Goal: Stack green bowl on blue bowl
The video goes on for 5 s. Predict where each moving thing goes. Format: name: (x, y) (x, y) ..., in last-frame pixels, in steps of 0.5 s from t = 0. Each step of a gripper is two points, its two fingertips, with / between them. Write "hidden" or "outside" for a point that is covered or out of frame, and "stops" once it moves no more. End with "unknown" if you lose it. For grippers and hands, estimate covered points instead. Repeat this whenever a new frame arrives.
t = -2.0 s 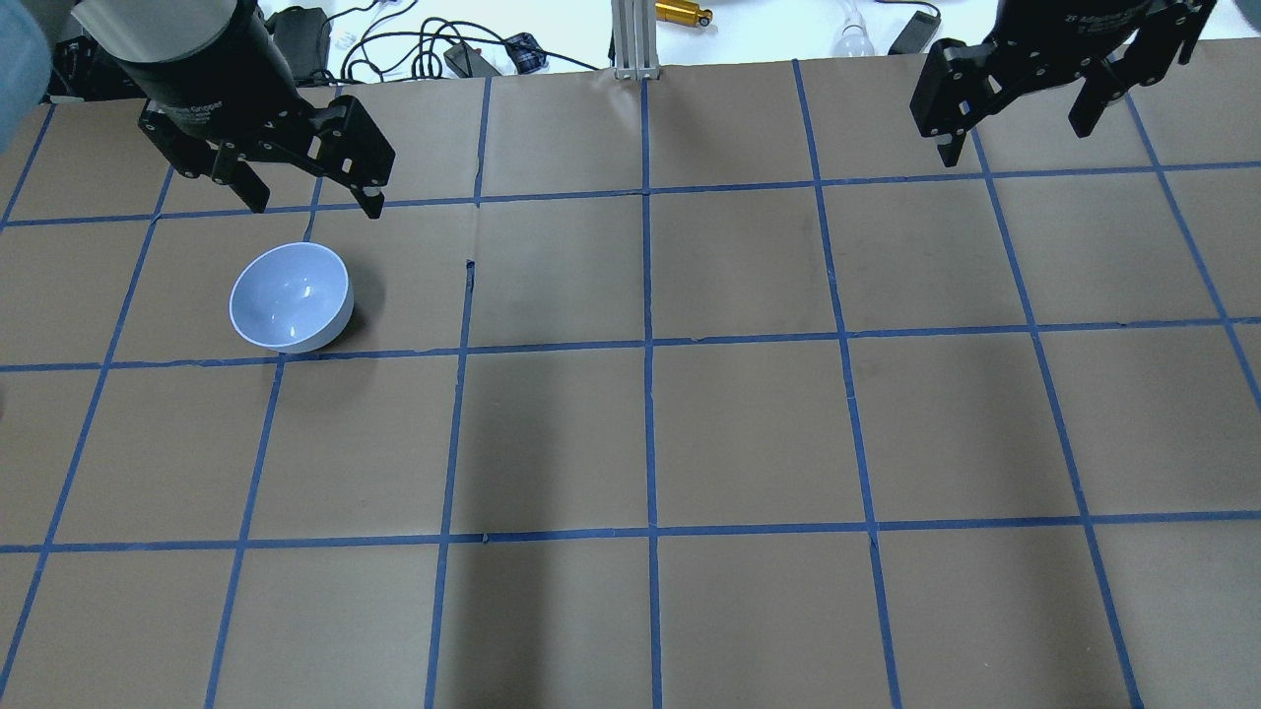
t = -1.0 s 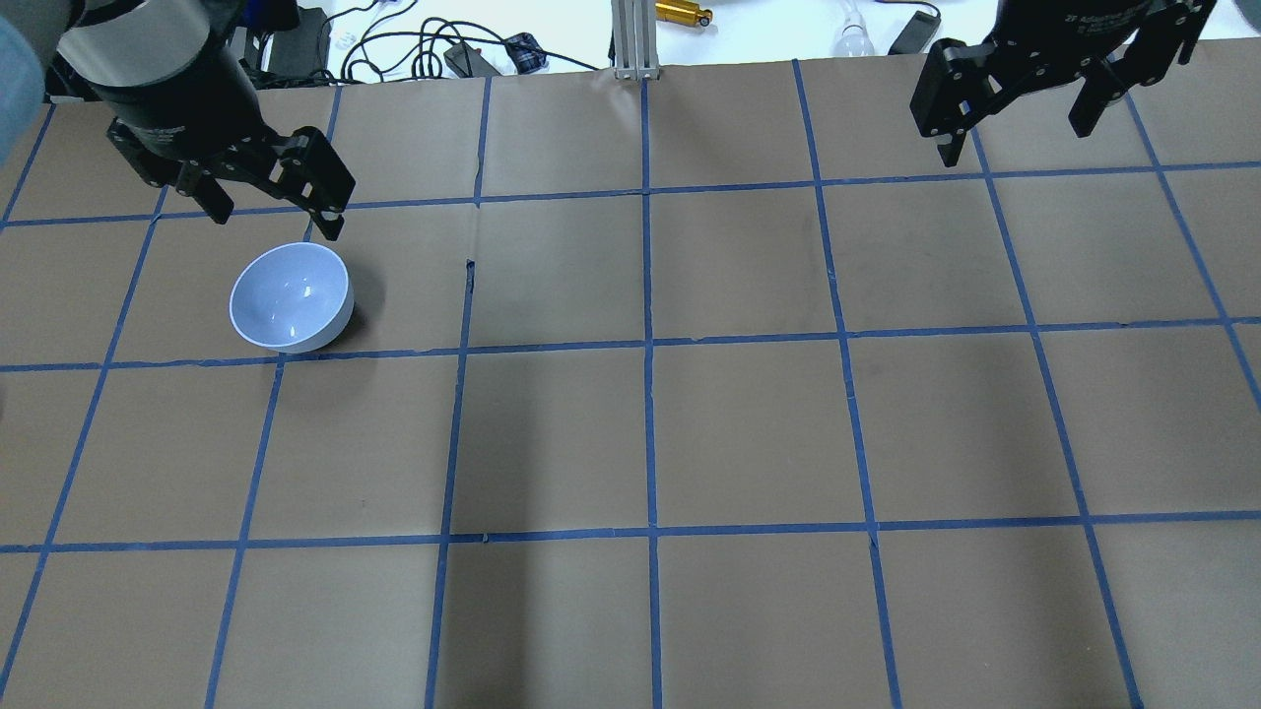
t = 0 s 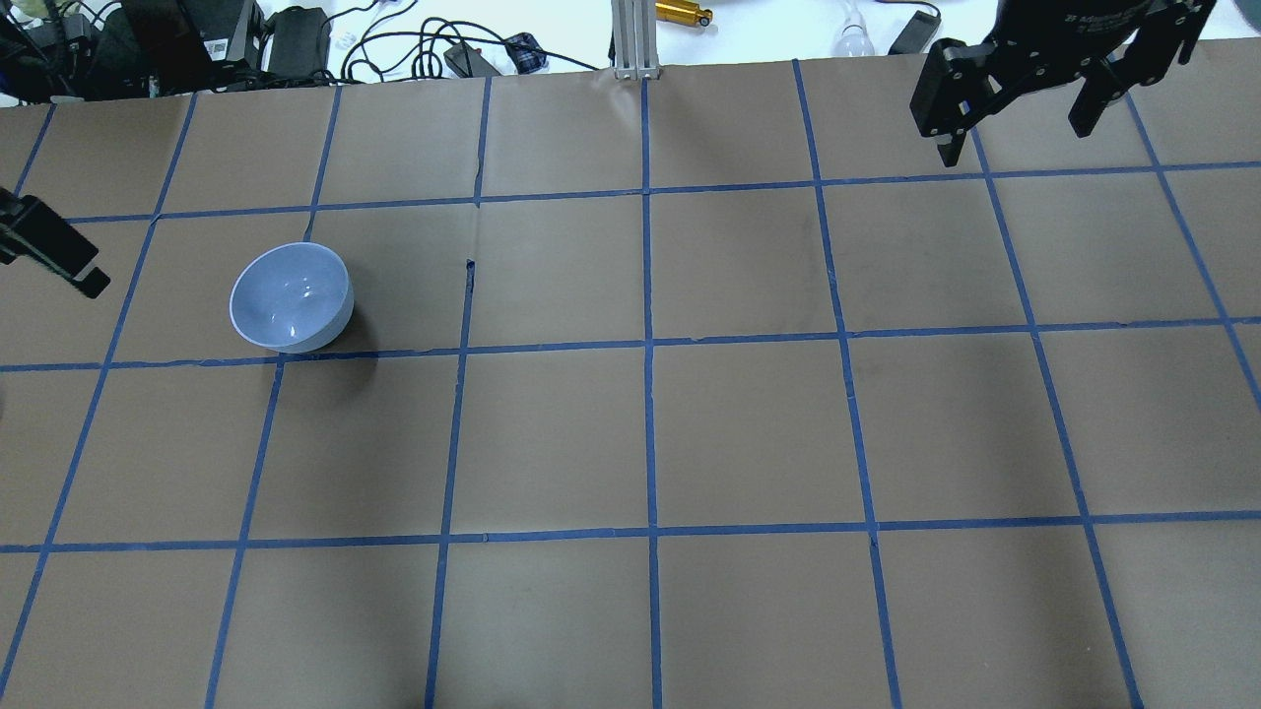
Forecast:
robot's left gripper: (9, 267)/(93, 301) outside outside outside outside outside outside outside outside outside outside

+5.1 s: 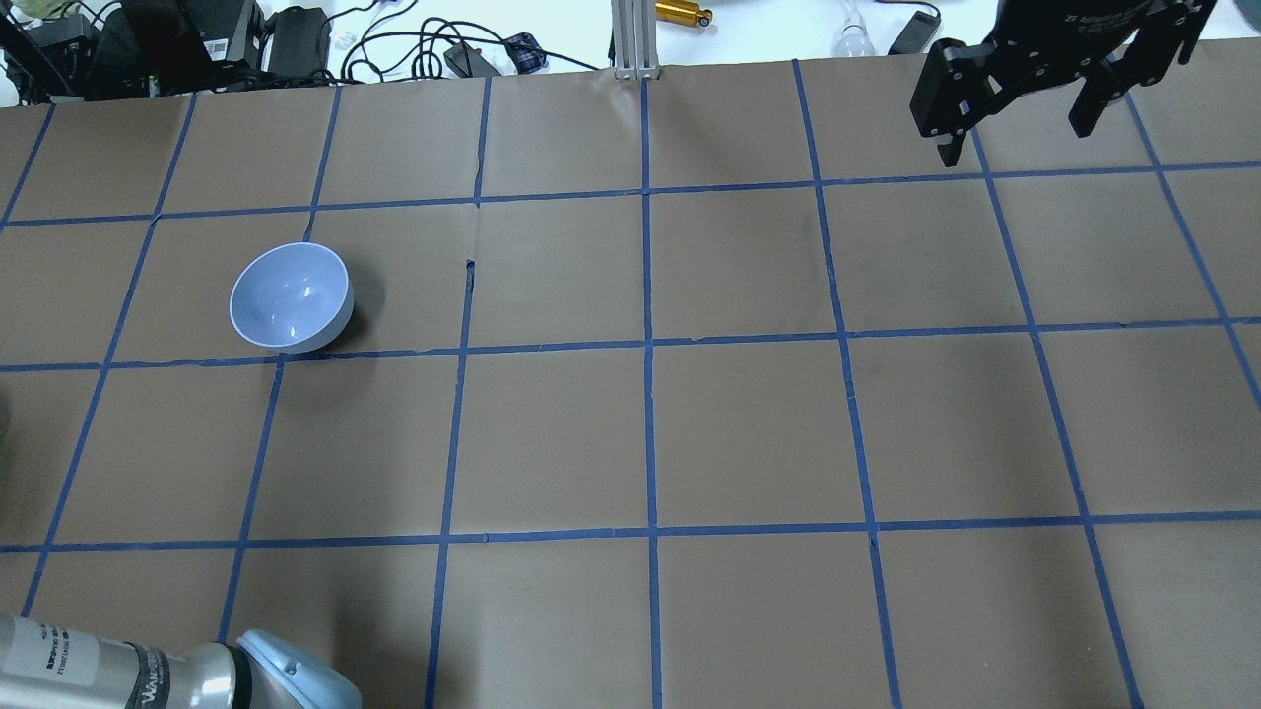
green bowl: hidden hidden hidden (28, 219) (128, 217) (240, 215) (266, 243) (274, 264) (276, 275) (278, 286) (280, 295)
robot's left gripper: outside outside outside outside (131, 244)/(131, 247) (229, 270)/(228, 273) (254, 304)/(253, 307) (262, 321)/(261, 324) (273, 312)/(262, 350) (241, 245)/(232, 320) (238, 172)/(246, 251)

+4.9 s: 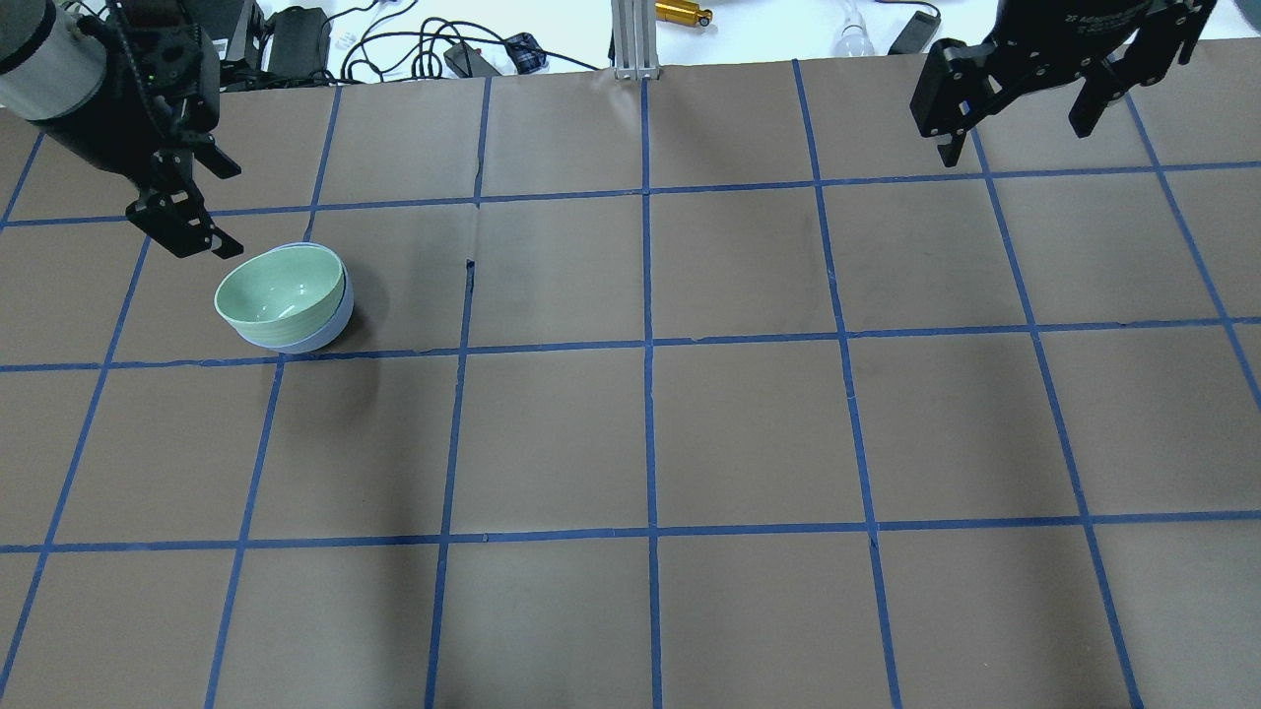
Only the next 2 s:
robot's left gripper: (237, 176)/(242, 255) (272, 168)/(303, 244) (319, 191)/(377, 254) (312, 208)/(403, 246) (294, 231)/(403, 240)

